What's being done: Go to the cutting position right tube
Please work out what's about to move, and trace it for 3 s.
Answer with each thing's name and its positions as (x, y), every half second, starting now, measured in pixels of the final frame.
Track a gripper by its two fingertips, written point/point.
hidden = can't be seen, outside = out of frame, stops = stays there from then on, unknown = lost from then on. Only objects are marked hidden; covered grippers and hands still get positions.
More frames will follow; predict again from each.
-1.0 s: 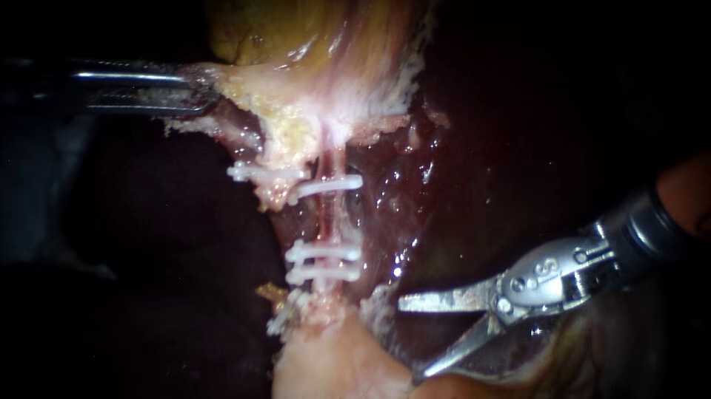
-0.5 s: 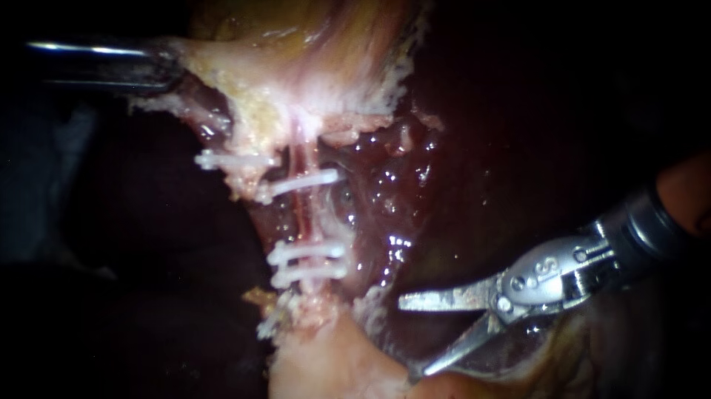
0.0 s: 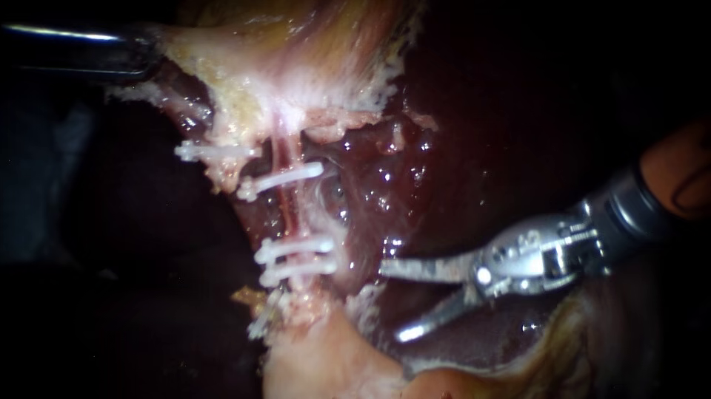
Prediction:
pink tube with three white clips: (292, 211) (292, 211) (292, 211) (291, 213) (288, 217) (284, 224) (283, 229)
right gripper: (380, 268)/(397, 338) (357, 183)/(359, 243) (297, 190)/(292, 246) (255, 204)/(248, 256) (224, 207)/(220, 257) (206, 219)/(210, 275) (198, 229)/(206, 287)

